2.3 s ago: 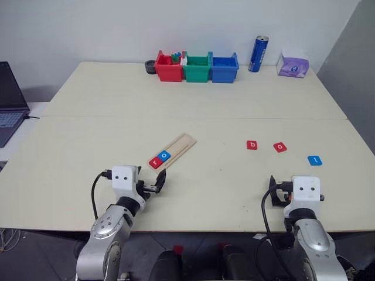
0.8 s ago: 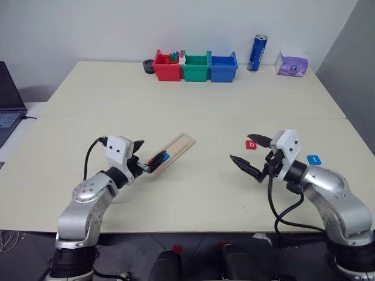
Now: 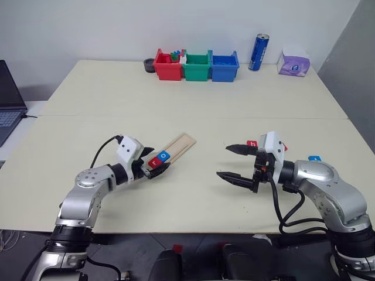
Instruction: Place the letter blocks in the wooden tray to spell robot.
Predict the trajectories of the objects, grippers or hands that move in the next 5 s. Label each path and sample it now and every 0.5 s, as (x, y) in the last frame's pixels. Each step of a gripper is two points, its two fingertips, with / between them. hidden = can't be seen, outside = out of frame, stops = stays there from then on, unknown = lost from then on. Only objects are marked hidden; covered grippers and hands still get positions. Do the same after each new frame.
wooden tray: (172, 153) (172, 153) (172, 153) (172, 152) (176, 154) (190, 170) (200, 182) (202, 185) stops
red letter r block: (155, 163) (155, 163) (155, 163) (155, 162) (157, 162) (168, 172) (176, 180) stops
blue letter o block: (163, 156) (163, 156) (163, 156) (164, 155) (168, 157) (180, 170) (189, 179) (191, 181) stops
left gripper: (155, 149)/(171, 163) (156, 150)/(171, 164) (157, 150)/(172, 165) (157, 150)/(171, 165) (161, 152)/(172, 167) (176, 163)/(181, 182) (186, 171)/(186, 193) (188, 172)/(187, 196) (188, 169)/(188, 193) (196, 152)/(201, 176) (201, 144)/(210, 167)
right gripper: (216, 173)/(226, 148) (215, 172)/(225, 147) (215, 172)/(225, 147) (215, 171)/(225, 146) (217, 171)/(227, 146) (225, 183)/(234, 156) (229, 189)/(236, 161) (226, 187)/(234, 159) (228, 183)/(237, 157) (236, 164)/(253, 148) (237, 151)/(262, 143)

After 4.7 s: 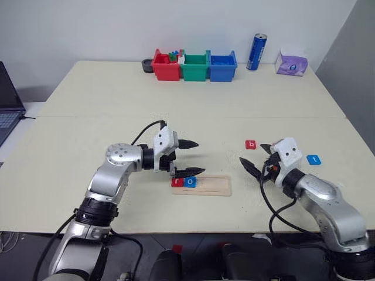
red letter b block: (251, 145) (251, 145) (251, 145) (252, 145) (254, 149) (254, 169) (257, 184) (259, 185) stops
left gripper: (199, 145)/(206, 169) (202, 143)/(212, 167) (202, 143)/(212, 166) (203, 142)/(213, 166) (203, 144)/(212, 168) (203, 155)/(210, 181) (203, 163)/(209, 191) (204, 162)/(210, 190) (205, 161)/(211, 188) stops
right gripper: (239, 157)/(260, 145) (237, 148)/(263, 143) (239, 147)/(265, 145) (241, 147)/(263, 145) (248, 150)/(260, 149) (248, 171)/(261, 168) (250, 187)/(264, 183) (251, 182)/(265, 172) (252, 178)/(265, 160) (254, 192)/(260, 169) (255, 198)/(259, 175)

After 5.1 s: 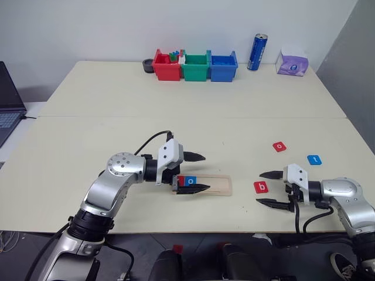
red letter b block: (261, 187) (251, 183) (225, 172) (207, 176) (204, 179) (204, 181) stops
left gripper: (206, 159)/(210, 187) (203, 160)/(207, 188) (193, 167)/(193, 195) (186, 169)/(186, 197) (185, 169)/(186, 197) (185, 169)/(185, 197) (185, 167)/(186, 195) (196, 159)/(200, 186) (229, 143)/(238, 169) (235, 139)/(246, 163) (233, 143)/(243, 168)
right gripper: (255, 200)/(259, 176) (250, 190)/(252, 177) (223, 179)/(225, 165) (206, 183)/(207, 170) (203, 186)/(203, 171) (202, 190)/(203, 169) (205, 188)/(207, 163) (227, 168)/(234, 147) (262, 150)/(284, 141) (270, 148)/(290, 142) (273, 153)/(286, 148)

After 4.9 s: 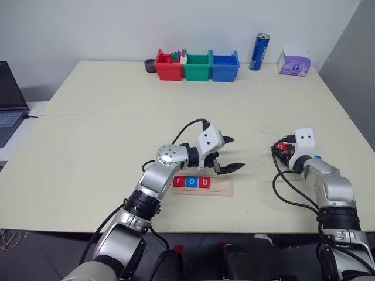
red letter o block: (281, 146) (271, 164) (261, 180) (260, 183) (260, 183) (260, 183) (259, 183) (246, 174) (218, 180) (217, 181) (216, 182)
left gripper: (235, 140)/(246, 164) (226, 155)/(231, 182) (219, 164)/(222, 194) (219, 164)/(221, 194) (219, 164)/(220, 194) (221, 166)/(221, 195) (223, 165)/(223, 195) (205, 161)/(206, 190) (186, 166)/(186, 195) (190, 166)/(189, 195) (190, 166)/(189, 195)
right gripper: (275, 149)/(288, 144) (265, 167)/(278, 163) (256, 182)/(268, 179) (246, 182)/(269, 175) (246, 184)/(256, 163) (252, 191)/(258, 170) (254, 189)/(259, 174) (245, 180)/(248, 168) (217, 186)/(219, 173) (216, 188)/(218, 176) (214, 192)/(217, 170)

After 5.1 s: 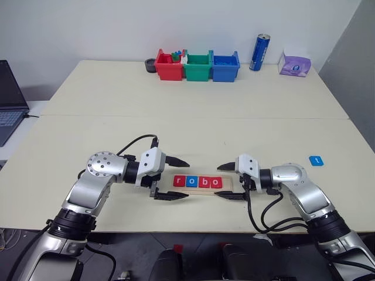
blue letter t block: (315, 160) (315, 160) (315, 160) (317, 161) (319, 160) (292, 167) (260, 176) (256, 180) stops
left gripper: (190, 166)/(189, 195) (199, 159)/(201, 188) (238, 148)/(244, 177) (264, 144)/(273, 173) (273, 143)/(281, 174) (246, 155)/(250, 186) (220, 166)/(221, 197) (222, 164)/(223, 196) (223, 162)/(224, 193) (226, 161)/(226, 192) (227, 163)/(227, 193)
right gripper: (214, 193)/(217, 169) (227, 173)/(237, 152) (278, 159)/(299, 150) (304, 158)/(329, 157) (311, 160)/(328, 160) (285, 167)/(298, 166) (254, 177)/(267, 175) (250, 171)/(268, 167) (251, 169)/(271, 156) (252, 187)/(261, 167) (250, 187)/(257, 169)

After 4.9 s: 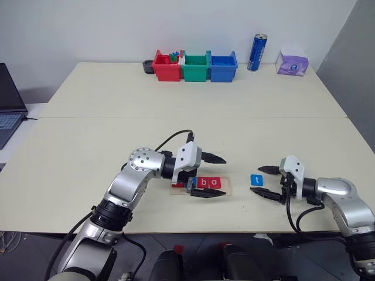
blue letter t block: (257, 180) (254, 178) (230, 179) (230, 182) (229, 182) (228, 182) (227, 183) (226, 183) (224, 183) stops
left gripper: (227, 163)/(227, 193) (226, 164)/(226, 194) (197, 168)/(196, 198) (200, 168)/(198, 199) (202, 167)/(200, 199) (204, 167)/(202, 198) (207, 166)/(206, 198) (208, 165)/(207, 196) (207, 164)/(207, 196) (204, 164)/(204, 195) (187, 166)/(189, 195)
right gripper: (250, 188)/(257, 169) (251, 183)/(255, 172) (229, 185)/(231, 172) (229, 188)/(230, 176) (232, 186)/(235, 173) (236, 185)/(239, 171) (239, 184)/(241, 176) (233, 184)/(233, 182) (229, 183)/(229, 181) (229, 182)/(229, 180) (236, 186)/(237, 183)

